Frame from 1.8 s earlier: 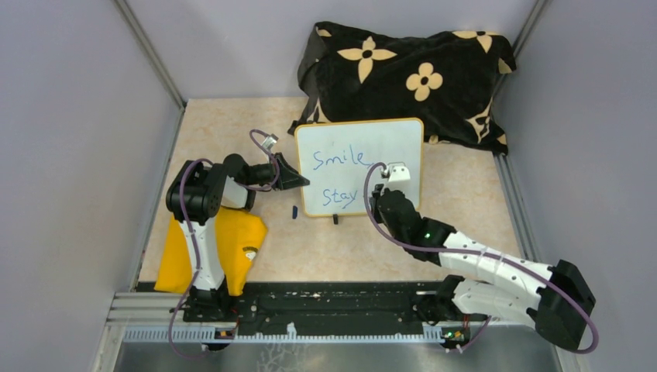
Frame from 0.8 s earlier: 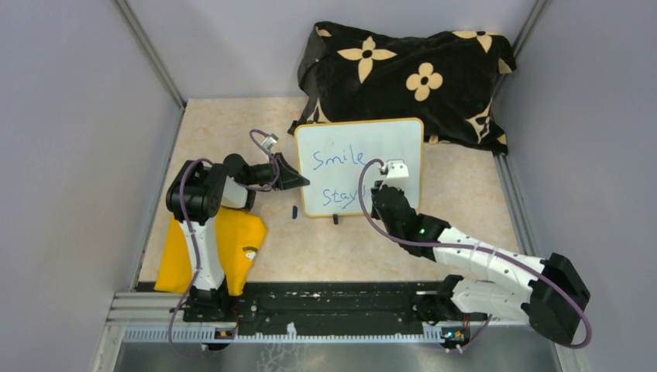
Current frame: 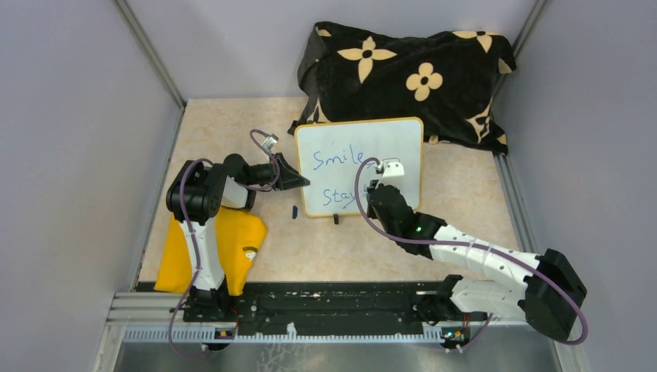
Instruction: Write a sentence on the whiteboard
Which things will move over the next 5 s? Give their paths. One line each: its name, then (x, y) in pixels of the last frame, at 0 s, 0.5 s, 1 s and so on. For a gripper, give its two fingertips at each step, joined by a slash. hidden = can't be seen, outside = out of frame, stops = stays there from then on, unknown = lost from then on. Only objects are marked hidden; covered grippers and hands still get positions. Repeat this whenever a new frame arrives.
white marker pen: (370, 192) (377, 197) (381, 195) (381, 197) (381, 198) (381, 199) (383, 195) stops
robot's right gripper: (370, 194)/(373, 194) (378, 199)/(381, 199) (380, 195)/(383, 195) (379, 195)/(382, 194) (378, 196)/(381, 196) (379, 200)/(382, 200) stops

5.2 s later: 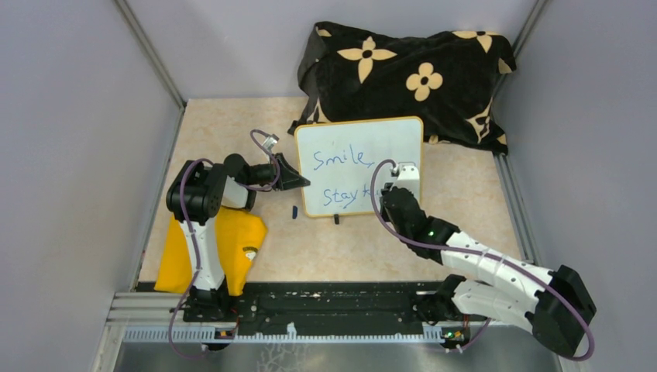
white marker pen: (385, 194) (387, 191) (390, 189) (392, 189) (394, 192) (397, 187) (400, 182) (401, 181) (402, 185) (403, 192) (403, 192)
robot's right gripper: (383, 197)/(386, 197) (386, 193)/(389, 193) (388, 191)/(391, 192) (390, 191)/(393, 191) (392, 196)/(395, 196) (394, 192)/(397, 193) (402, 178)/(405, 178) (400, 177)/(403, 177) (400, 184)/(403, 184) (401, 193)/(403, 194) (400, 193)/(403, 194)

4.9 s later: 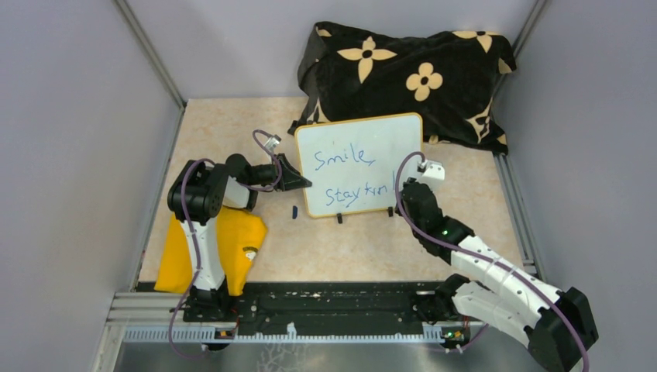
white marker pen: (403, 192) (401, 190) (399, 187) (400, 189) (400, 191) (398, 190) (394, 189) (391, 187) (384, 187) stops
robot's right gripper: (401, 193)/(403, 194) (399, 190)/(402, 190) (396, 189)/(398, 190) (396, 195)/(398, 195) (402, 198)/(405, 198) (402, 188)/(405, 189) (404, 187)/(407, 187) (390, 183)/(393, 183) (381, 180)/(383, 180) (380, 180)/(383, 180) (382, 187)/(385, 187)

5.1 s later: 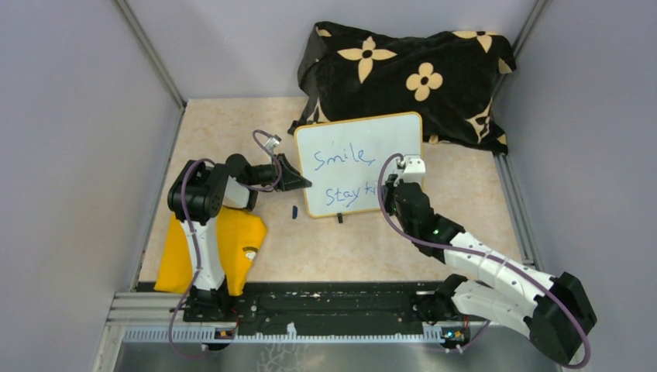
white marker pen: (385, 189) (387, 190) (389, 190) (396, 196) (406, 204) (411, 207) (409, 205) stops
robot's right gripper: (382, 187)/(385, 187) (383, 187)/(385, 187) (383, 188)/(386, 188) (402, 192)/(405, 192) (411, 208)/(414, 209) (411, 201)/(414, 202) (410, 198)/(413, 199) (409, 198)/(412, 199) (409, 200)/(412, 200) (409, 201)/(412, 202) (409, 191)/(411, 192)

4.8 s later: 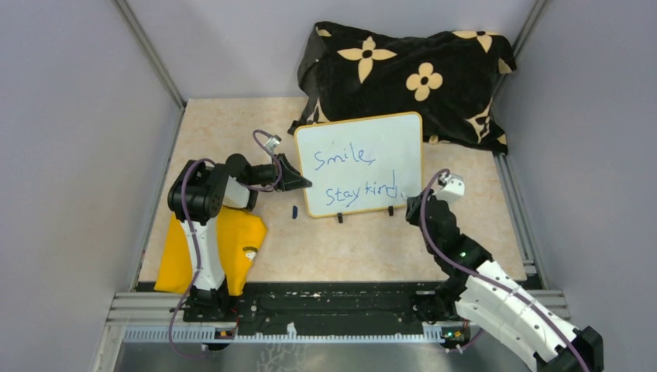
robot's left gripper: (311, 183)/(311, 183) (312, 182)/(311, 183) (312, 182)/(311, 186) (312, 182)/(311, 188) (297, 170)/(300, 181) (240, 157)/(262, 152) (235, 186)/(254, 173) (246, 179)/(270, 169) (272, 195)/(295, 193) (280, 207)/(297, 206) (283, 210)/(297, 209)

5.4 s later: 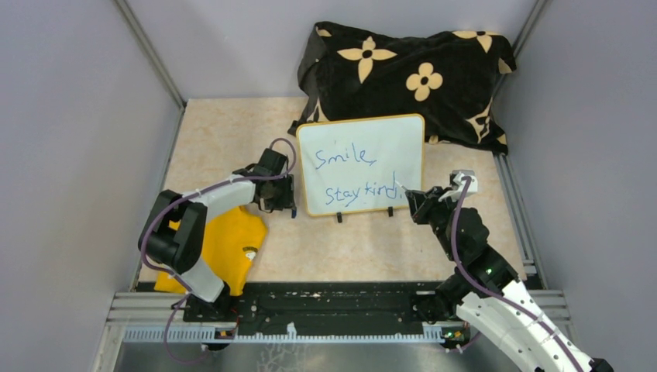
white marker pen: (412, 194) (412, 194) (412, 194) (412, 194) (412, 194) (412, 194) (412, 194) (412, 194) (411, 192) (401, 169) (363, 161)
blue marker cap: (294, 212) (293, 212) (292, 212) (289, 212) (287, 212) (284, 213) (282, 213) (280, 214) hidden (290, 155) (297, 139)
robot's left gripper: (281, 208)/(293, 207) (284, 203)/(299, 202) (286, 210)/(299, 210) (280, 210)/(289, 210) (278, 204)/(289, 204) (280, 211)/(290, 211) (282, 210)/(285, 210) (281, 211)/(281, 211) (279, 178)/(279, 178) (291, 151)/(291, 151) (296, 136)/(296, 136)
robot's right gripper: (409, 190)/(412, 190) (409, 190)/(412, 190) (409, 190)/(412, 190) (410, 190)/(412, 190) (410, 190)/(412, 190) (409, 190)/(412, 190) (409, 190)/(412, 190) (410, 190)/(412, 191) (410, 191)/(413, 191) (401, 162)/(404, 163) (363, 162)/(366, 161)

